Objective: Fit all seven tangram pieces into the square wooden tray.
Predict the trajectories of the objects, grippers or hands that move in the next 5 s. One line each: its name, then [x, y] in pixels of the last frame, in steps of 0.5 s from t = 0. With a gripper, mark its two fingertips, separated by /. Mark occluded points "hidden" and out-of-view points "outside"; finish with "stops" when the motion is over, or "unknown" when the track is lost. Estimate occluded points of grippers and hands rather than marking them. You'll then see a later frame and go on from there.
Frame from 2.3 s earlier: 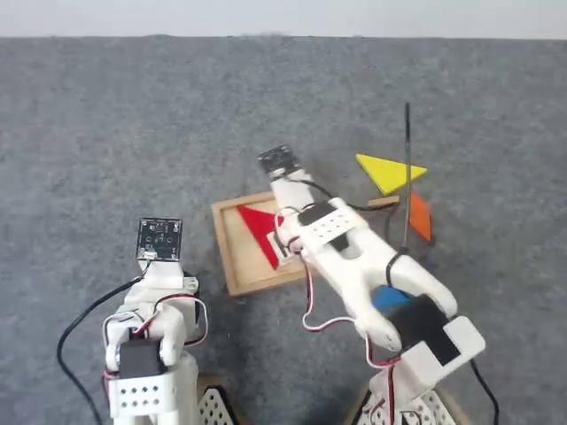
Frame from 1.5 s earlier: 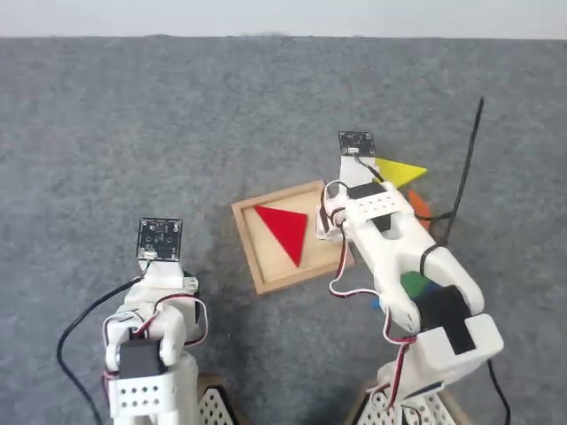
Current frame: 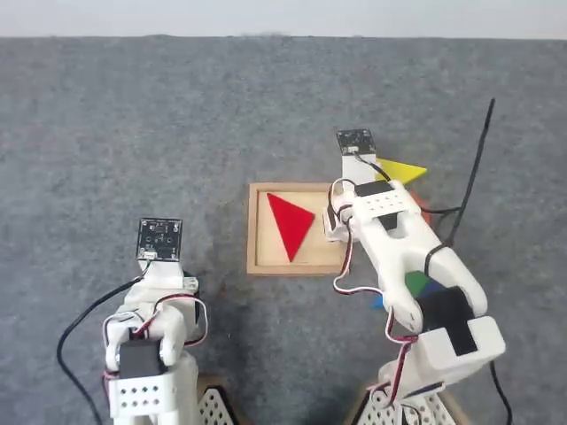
large red triangle: [291, 223] [283, 224] [275, 225] [268, 227] stops
large yellow triangle: [389, 173] [389, 173] [389, 173] [389, 173] hidden hidden [389, 173] [390, 178] [390, 181] [389, 183] [387, 190]
orange parallelogram: [420, 215] [420, 215] [420, 215] [420, 215] [420, 216] [421, 217] [421, 217] [422, 218] [424, 220] [426, 222] [428, 226]
small brown triangle: hidden hidden hidden [384, 204] [384, 204] [385, 203] [393, 203] [397, 208] [399, 211] [400, 210] hidden
right gripper: [349, 230]/[357, 228] [327, 233]/[335, 231] [305, 237]/[313, 233] [283, 240]/[291, 236] [337, 213]/[346, 205] [383, 192]/[394, 179] [396, 197]/[406, 174] [400, 200]/[409, 177] [401, 200]/[409, 177] [397, 200]/[407, 179] [392, 215]/[405, 193]

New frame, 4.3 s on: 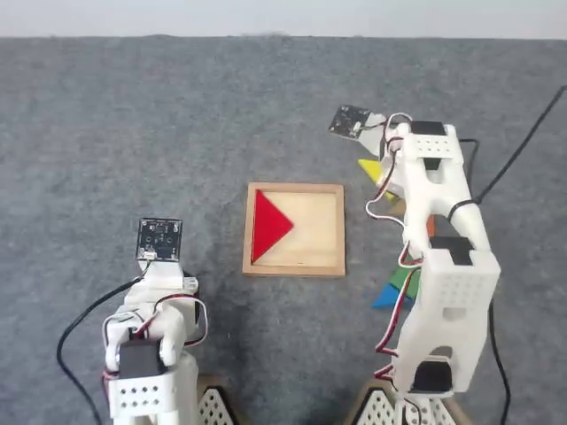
large yellow triangle: [390, 180] [388, 187] [386, 193] hidden [385, 220] hidden [389, 232] [392, 246] [395, 251] [395, 247] [391, 244]
orange parallelogram: [424, 220] [427, 224] [430, 232] [431, 249] [427, 253] [427, 253] [429, 254] [436, 255] hidden hidden [439, 251]
green square: [410, 282] [410, 282] [410, 282] hidden [410, 282] [410, 282] [409, 284] [406, 292] [404, 294] stops
small blue triangle: [390, 298] [390, 298] [390, 298] [390, 298] [390, 298] [390, 298] [389, 300] [385, 308] [383, 310] stops
small brown triangle: [400, 210] hidden hidden hidden hidden hidden hidden hidden [418, 271] stops
right gripper: [400, 194]/[408, 173] [394, 209]/[406, 187] [387, 224]/[402, 203] [373, 233]/[395, 217] [365, 224]/[390, 211] [365, 228]/[390, 213] [368, 226]/[392, 212] [373, 235]/[394, 219] [377, 267]/[393, 243] [385, 272]/[399, 246] [384, 268]/[399, 244]

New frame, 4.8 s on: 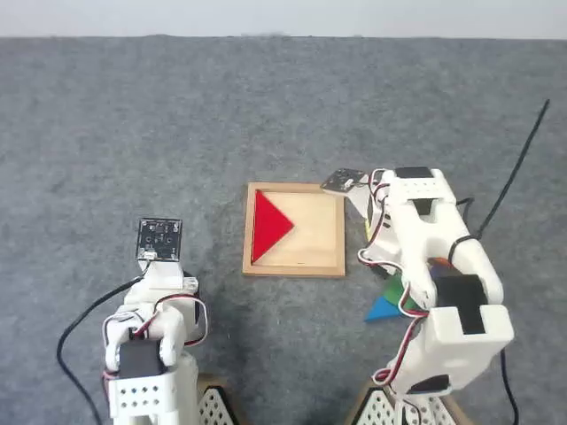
large yellow triangle: [392, 243] [389, 244] [386, 245] [384, 245] [386, 239] [388, 233] [384, 235] [368, 231] [336, 220] [305, 212] [294, 212]
green square: [402, 295] [398, 300] [395, 305] [392, 309] [392, 309] [392, 309] [392, 309] [392, 309] [392, 309] [392, 309] hidden
small blue triangle: [382, 312] [377, 315] [372, 319] [368, 321] stops
small brown triangle: [420, 271] hidden hidden hidden hidden [409, 291] [409, 291] [409, 291] hidden hidden hidden
right gripper: [387, 273]/[400, 246] [381, 262]/[396, 241] [374, 251]/[392, 237] [369, 241]/[389, 232] [373, 231]/[390, 226] [377, 221]/[391, 220] [379, 222]/[390, 223] [366, 218]/[376, 220] [332, 206]/[341, 207] [300, 197]/[310, 198] [294, 196]/[303, 200]

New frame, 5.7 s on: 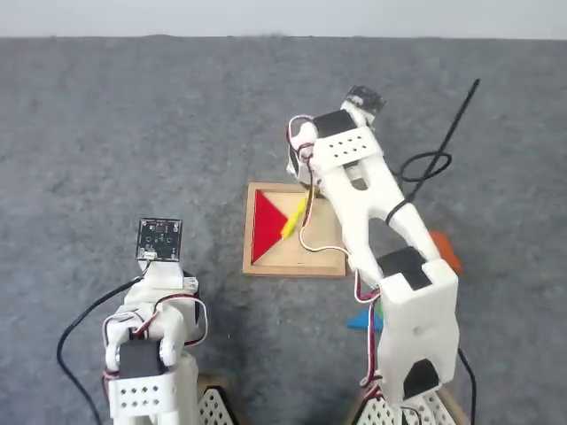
large yellow triangle: [302, 207] [300, 190] [315, 209] [314, 214] [320, 231] [311, 241] [300, 245] [298, 251] [296, 256] [294, 257] [296, 251]
right gripper: [307, 193]/[315, 198] [307, 179]/[314, 185] [318, 195]/[326, 199] [313, 200]/[322, 202] [314, 218]/[323, 216] [308, 238]/[313, 232] [301, 250]/[303, 241] [299, 255]/[300, 246] [297, 259]/[298, 250] [296, 260]/[297, 250] [299, 253]/[301, 242]

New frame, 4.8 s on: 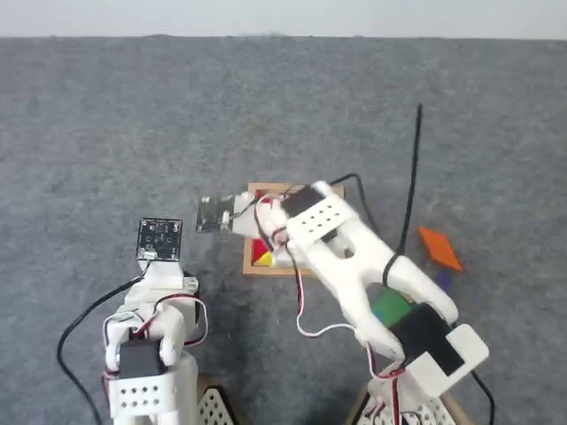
large yellow triangle: [294, 254] [299, 246] [308, 244] [309, 241] [303, 246] [299, 249] [295, 251] stops
small blue triangle: [368, 321] [368, 321] [368, 321] [368, 321] [368, 321] [368, 321] [368, 321] [368, 321] [368, 317] [368, 310] [368, 302]
right gripper: [297, 257]/[298, 246] [303, 247]/[305, 236] [293, 253]/[294, 243] [332, 209]/[339, 202] [336, 233]/[343, 226] [328, 249]/[334, 242] [309, 259]/[315, 252] [331, 254]/[338, 248] [361, 259]/[368, 253] [375, 278]/[383, 271] [389, 297]/[397, 289]

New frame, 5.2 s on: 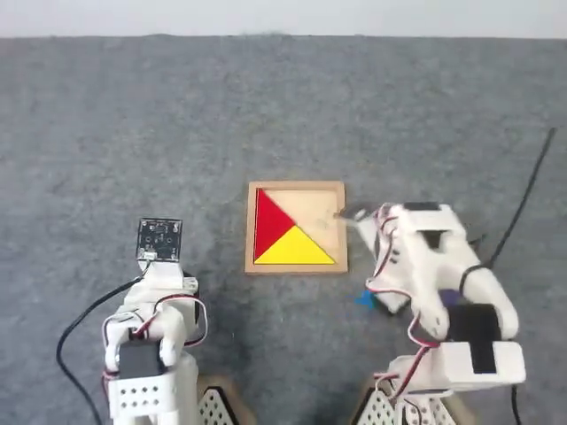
orange parallelogram: hidden hidden [442, 246] hidden [448, 245] [408, 220] [339, 219] [322, 215] [308, 211] [298, 209] [293, 205]
right gripper: [395, 305]/[403, 297] [410, 265]/[420, 259] [424, 236]/[437, 230] [432, 250]/[455, 239] [442, 245]/[454, 239] [398, 218]/[408, 212] [329, 216]/[338, 209] [311, 212]/[320, 205] [299, 208]/[307, 201] [287, 208]/[296, 200] [283, 204]/[292, 196]

